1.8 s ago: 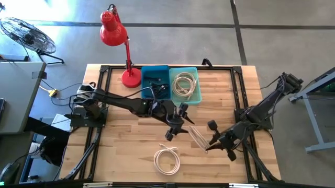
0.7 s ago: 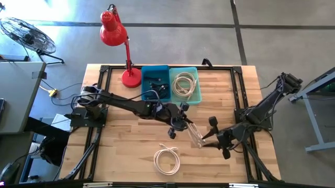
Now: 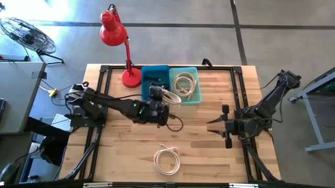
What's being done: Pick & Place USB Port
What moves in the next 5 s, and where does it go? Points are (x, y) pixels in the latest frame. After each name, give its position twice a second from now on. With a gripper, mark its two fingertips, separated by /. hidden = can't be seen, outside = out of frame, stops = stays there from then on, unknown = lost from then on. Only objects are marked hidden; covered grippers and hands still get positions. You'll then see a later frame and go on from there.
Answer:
coiled white USB cable: (170, 98) (182, 85) (184, 84) (184, 87) (184, 89) stops
robot's left gripper: (163, 92)/(163, 93) (171, 76)/(171, 77) (177, 74)/(177, 75) (180, 77)/(181, 85) (185, 86)/(184, 95) (182, 94)/(179, 103) (168, 133)/(164, 142) (164, 152)/(163, 163) (162, 146)/(165, 154) (158, 146)/(160, 154) (157, 143)/(157, 144)
robot's right gripper: (207, 131)/(206, 125) (207, 124)/(208, 118) (208, 124)/(208, 118) (208, 124)/(208, 118) (208, 125)/(208, 119) (209, 125)/(209, 119) (209, 125)/(209, 119) (209, 127)/(209, 121) (209, 131)/(208, 125) (210, 134)/(209, 128) (211, 137)/(209, 131)

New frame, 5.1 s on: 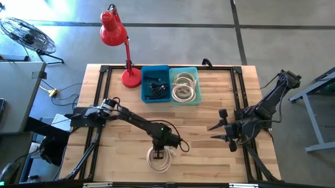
coiled white USB cable: (160, 158) (172, 136) (178, 130) (184, 124) (188, 121) (188, 122) (189, 123) (190, 122) (190, 118) (191, 105) (192, 86)
robot's left gripper: (158, 142)/(158, 143) (170, 125)/(170, 126) (168, 125)/(168, 126) (176, 109)/(177, 110) (177, 108)/(177, 109) (180, 108)/(181, 109) (181, 108)/(181, 109) (183, 107)/(184, 108) (184, 105)/(185, 108) (177, 125)/(178, 132) (162, 145)/(164, 151)
robot's right gripper: (210, 137)/(209, 131) (215, 140)/(214, 134) (218, 142)/(218, 136) (213, 136)/(212, 130) (208, 132)/(206, 123) (198, 134)/(197, 124) (198, 136)/(196, 126) (197, 135)/(194, 125) (194, 129)/(194, 128) (194, 121)/(194, 121) (198, 97)/(198, 97)

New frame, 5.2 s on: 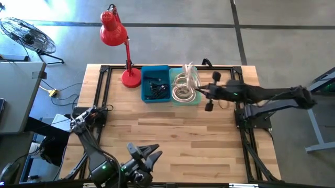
coiled white USB cable: (191, 78) (187, 79) (184, 80) stops
robot's left gripper: (159, 144)/(162, 150) (164, 134)/(166, 140) (169, 125)/(170, 132) (167, 124)/(168, 130) (162, 97)/(163, 103) (160, 79)/(160, 79) (151, 72)/(151, 72) (119, 78)/(119, 78) (120, 91)/(120, 91) (130, 110)/(130, 110) (128, 127)/(128, 127)
robot's right gripper: (195, 89)/(195, 89) (190, 83)/(190, 83) (186, 87)/(187, 85) (191, 84)/(193, 77) (214, 90)/(214, 82) (228, 86)/(228, 86) (233, 93)/(233, 93) (252, 98)/(252, 98) (235, 102)/(235, 102) (220, 103)/(220, 103) (211, 102)/(211, 102)

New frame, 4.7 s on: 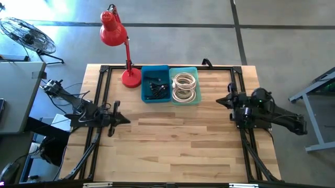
robot's left gripper: (131, 122)/(131, 122) (130, 129)/(130, 129) (130, 130)/(130, 130) (130, 130)/(130, 130) (131, 127)/(131, 127) (129, 131)/(129, 131) (127, 132)/(127, 132) (131, 121)/(131, 121) stops
robot's right gripper: (216, 101)/(216, 101) (209, 102)/(209, 102) (208, 106)/(208, 106) (208, 108)/(208, 108) (209, 115)/(209, 115) (212, 114)/(212, 114) (215, 112)/(215, 112) (212, 106)/(212, 106) (213, 99)/(213, 99) stops

